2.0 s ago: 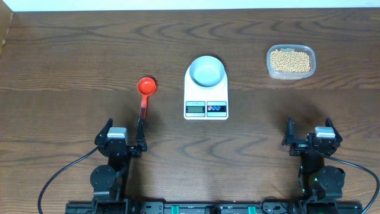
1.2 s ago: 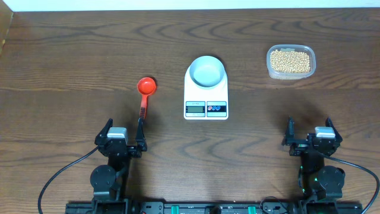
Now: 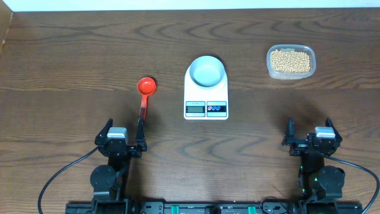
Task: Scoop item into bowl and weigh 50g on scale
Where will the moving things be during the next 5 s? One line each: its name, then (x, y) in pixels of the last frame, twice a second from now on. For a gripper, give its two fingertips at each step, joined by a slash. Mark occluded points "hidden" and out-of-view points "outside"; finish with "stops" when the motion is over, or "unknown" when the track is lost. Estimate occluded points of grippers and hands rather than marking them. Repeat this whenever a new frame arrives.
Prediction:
robot's left gripper: (113, 119)/(140, 121) (113, 119)/(140, 121) (113, 119)/(140, 121) (113, 119)/(140, 121) (113, 119)/(140, 121) (113, 119)/(140, 121) (114, 121)/(141, 122) (109, 115)/(137, 116) (105, 97)/(134, 97) (114, 70)/(140, 71) (118, 82)/(142, 82)

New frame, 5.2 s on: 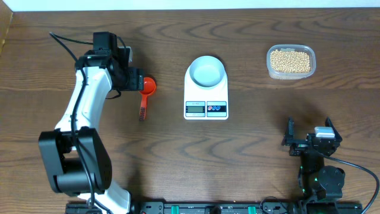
robot's left gripper: (119, 82)/(142, 82) (122, 84)/(144, 84) (124, 86)/(145, 86) (125, 89)/(146, 90) (125, 89)/(146, 90) (125, 89)/(146, 89) (125, 89)/(146, 89) (128, 89)/(143, 89) (130, 89)/(140, 90) (132, 89)/(139, 89) (134, 89)/(137, 89)

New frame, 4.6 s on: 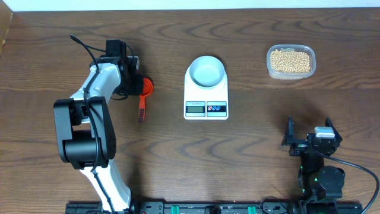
red measuring scoop: (143, 95) (142, 96) (141, 97) (138, 92) (135, 87) (136, 87) (137, 88) (137, 90) (140, 91) (144, 91) (145, 92)
robot's left gripper: (132, 89)/(138, 89) (134, 89)/(136, 89) (135, 89)/(136, 89) (133, 88)/(134, 88) (126, 78)/(127, 78) (125, 85)/(126, 85) (125, 89)/(126, 88) (125, 93)/(126, 92) (132, 98)/(132, 97) (135, 98)/(135, 97) (135, 100)/(136, 99)

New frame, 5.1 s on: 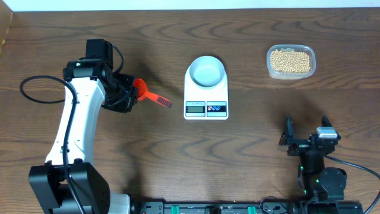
red measuring scoop: (145, 93) (145, 93) (145, 93) (145, 93) (149, 92) (158, 92) (172, 92) (186, 92) (189, 89) (201, 89) (207, 89)
robot's left gripper: (136, 99)/(136, 98) (136, 99)/(136, 98) (136, 100)/(136, 99) (136, 100)/(136, 98) (138, 99)/(139, 98) (151, 100)/(152, 99) (168, 101)/(169, 100) (176, 98)/(176, 97) (179, 95)/(179, 94) (189, 96)/(190, 95) (197, 95)/(198, 94)
robot's right gripper: (287, 117)/(321, 117) (281, 115)/(315, 110) (250, 90)/(269, 86) (240, 86)/(251, 89) (228, 88)/(243, 90) (219, 90)/(235, 91) (213, 93)/(229, 92) (213, 93)/(229, 92) (211, 94)/(227, 93) (206, 98)/(222, 96) (209, 97)/(221, 96)

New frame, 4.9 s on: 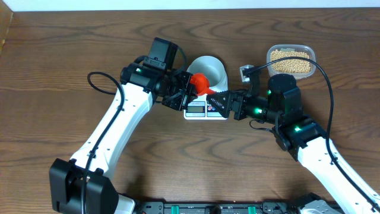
red measuring scoop: (207, 89) (208, 89) (210, 90) (212, 91) (214, 92) (214, 92) (214, 92) (213, 91) (213, 91) (214, 90) (217, 87)
robot's left gripper: (197, 95)/(197, 94) (197, 95)/(198, 94) (200, 97)/(201, 96) (202, 97)/(202, 96) (205, 100)/(205, 99) (205, 100)/(205, 99) (205, 100)/(205, 99) (203, 99)/(204, 98) (203, 99)/(203, 98) (201, 111)/(205, 86) (191, 103)/(197, 77)
robot's right gripper: (208, 97)/(222, 96) (210, 96)/(221, 95) (212, 96)/(220, 95) (213, 95)/(220, 94) (214, 93)/(220, 92) (216, 92)/(219, 92) (216, 92)/(218, 92) (216, 92)/(218, 92) (217, 92)/(217, 92) (218, 92)/(218, 92) (222, 88)/(222, 88)

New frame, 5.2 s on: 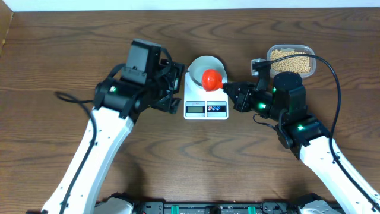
red measuring scoop: (219, 84) (230, 81) (279, 73) (294, 70) (299, 69) stops
robot's left gripper: (179, 96)/(185, 69) (159, 87)/(178, 68) (154, 89)/(178, 78) (168, 84)/(169, 84) (188, 95)/(189, 95) (195, 108)/(196, 107) (201, 102)/(202, 102) (202, 109)/(203, 109) (205, 107)/(205, 107) (207, 106)/(208, 106) (208, 107)/(209, 107)
robot's right gripper: (225, 86)/(225, 86) (235, 82)/(235, 82) (278, 74)/(278, 74) (293, 71)/(293, 71) (298, 70)/(298, 70) (298, 71)/(298, 71) (298, 70)/(298, 70) (298, 70)/(298, 70) (298, 70)/(298, 70) (298, 70)/(298, 70) (295, 71)/(295, 71)

